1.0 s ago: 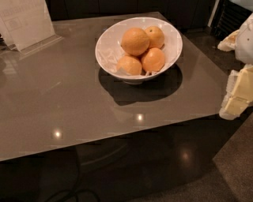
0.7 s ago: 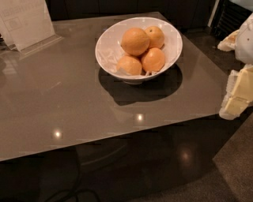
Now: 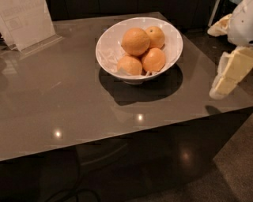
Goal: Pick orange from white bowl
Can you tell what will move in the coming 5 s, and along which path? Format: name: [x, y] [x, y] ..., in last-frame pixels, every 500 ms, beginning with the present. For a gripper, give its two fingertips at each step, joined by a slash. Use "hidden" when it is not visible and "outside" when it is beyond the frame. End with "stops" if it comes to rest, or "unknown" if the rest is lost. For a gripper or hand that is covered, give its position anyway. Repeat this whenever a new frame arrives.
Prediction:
robot gripper: [215, 96]/[209, 32] [206, 85]/[200, 23] [198, 74]/[190, 15] [185, 63]/[175, 8] [176, 59]/[164, 6] [172, 57]/[161, 6] [163, 57]/[151, 12] [157, 57]/[145, 15] [154, 56]/[144, 14] [144, 58]/[134, 18] [138, 59]/[128, 21]

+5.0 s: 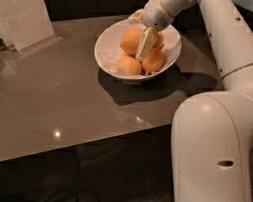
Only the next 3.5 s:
large orange: [134, 41] [135, 41] [134, 41] [134, 41] [133, 38] [139, 28] [145, 24] [147, 24]
robot gripper: [138, 59]/[128, 21] [132, 55]/[126, 27] [130, 52]/[127, 30] [130, 52]/[127, 30] [128, 49]/[125, 26] [135, 41]/[131, 15] [138, 39]/[137, 7] [138, 41]/[140, 6]

